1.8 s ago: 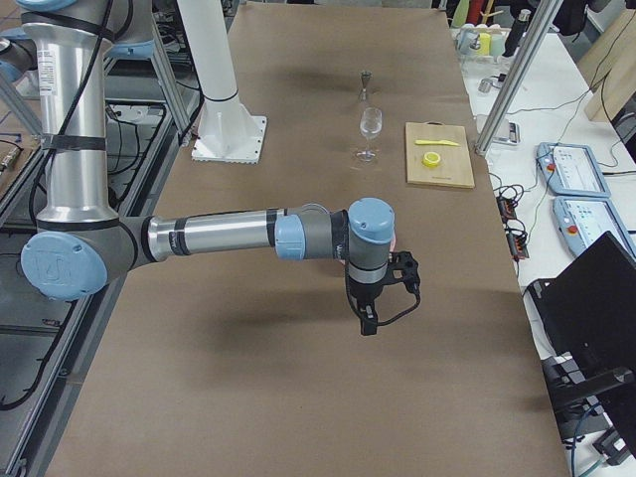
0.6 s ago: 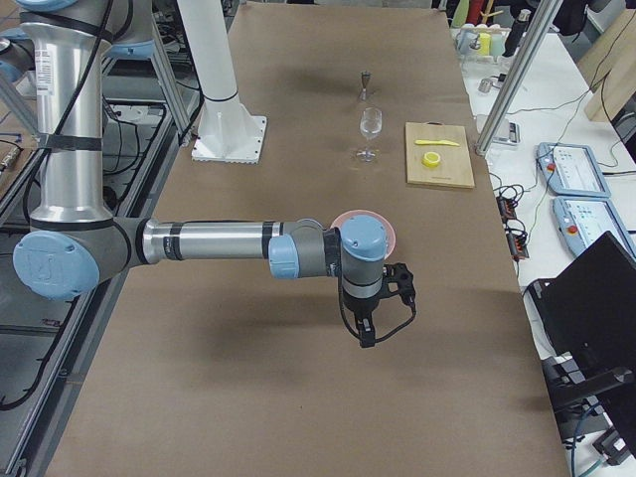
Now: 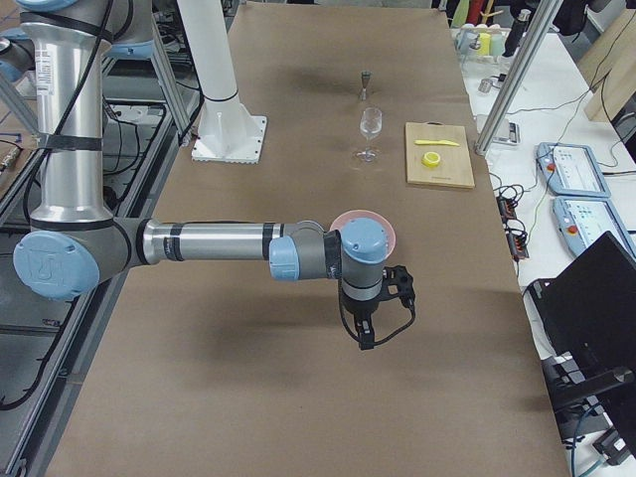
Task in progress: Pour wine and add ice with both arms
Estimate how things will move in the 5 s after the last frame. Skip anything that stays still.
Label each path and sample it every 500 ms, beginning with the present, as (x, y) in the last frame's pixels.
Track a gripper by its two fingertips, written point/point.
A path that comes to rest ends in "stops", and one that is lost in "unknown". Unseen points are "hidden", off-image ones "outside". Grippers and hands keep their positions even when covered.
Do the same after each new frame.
robot's left gripper: outside outside outside outside/(378, 4) (376, 30)/(374, 36) (369, 43)/(368, 53) (368, 53)/(370, 64) (369, 61)/(373, 70) (369, 65)/(373, 74) (368, 68)/(373, 78) (366, 72)/(371, 82)

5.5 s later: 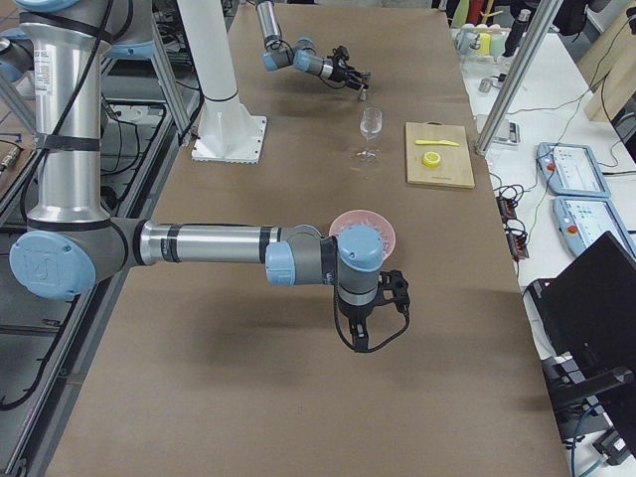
steel jigger: (365, 84) (365, 84) (365, 84) (365, 84) (365, 82) (365, 79) (361, 82) (353, 91) (353, 94) stops
robot's left gripper: (362, 78)/(366, 88) (362, 85)/(367, 95) (363, 86)/(367, 96) (364, 87)/(367, 93) (365, 88)/(367, 91) (366, 88)/(367, 90) (366, 84)/(367, 86) (359, 97)/(357, 99) (349, 104)/(346, 106) (347, 106)/(343, 108) (354, 110)/(350, 112)

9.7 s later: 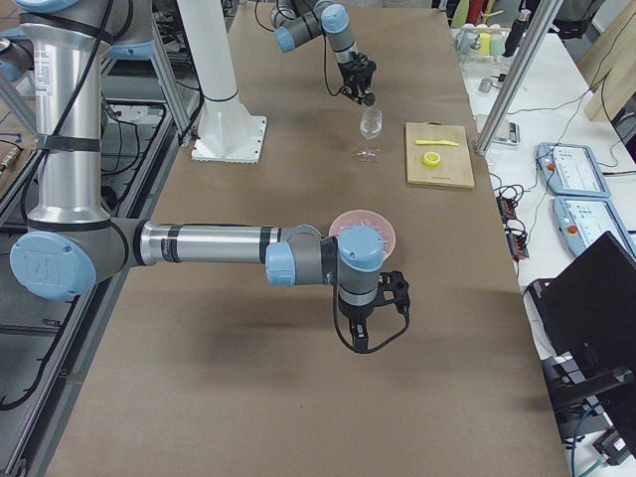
steel jigger: (366, 97) (367, 96) (369, 96) (370, 94) (372, 91) (371, 91) (369, 93) (370, 92) (372, 91) (374, 88) (378, 81)
robot's left gripper: (363, 104)/(359, 108) (364, 103)/(360, 106) (367, 100)/(362, 104) (370, 98)/(365, 102) (371, 94)/(367, 98) (370, 91)/(365, 95) (367, 93)/(363, 97) (366, 94)/(362, 98) (366, 95)/(362, 98) (372, 93)/(368, 97) (381, 88)/(377, 91)

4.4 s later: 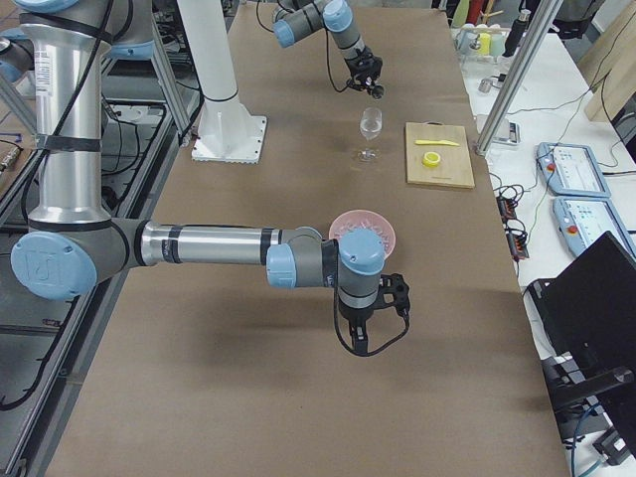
steel jigger: (374, 89) (377, 82) (381, 75) (381, 69) (377, 63) (378, 62) (380, 62) (382, 63) (381, 65) (381, 69) (380, 72)
robot's left gripper: (371, 93)/(366, 97) (380, 89)/(375, 92) (384, 83)/(381, 87) (378, 80)/(375, 82) (378, 72)/(375, 74) (383, 73)/(381, 75) (384, 69)/(382, 71) (383, 69)/(381, 71) (382, 72)/(381, 74) stops

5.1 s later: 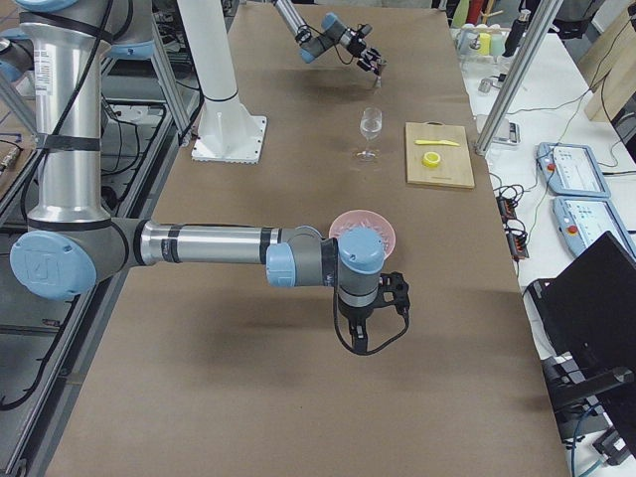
robot's left gripper: (382, 70)/(377, 76) (381, 70)/(372, 78) (384, 64)/(375, 74) (389, 57)/(379, 66) (391, 48)/(381, 56) (395, 11)/(387, 17) outside outside outside stops
robot's right gripper: (352, 313)/(358, 348) (352, 313)/(358, 347) (352, 313)/(358, 347) (352, 312)/(358, 346) (352, 312)/(358, 346) (352, 312)/(358, 346) (352, 312)/(358, 347) (352, 313)/(358, 347) (354, 305)/(361, 340) (371, 253)/(378, 283) (371, 211)/(373, 236)

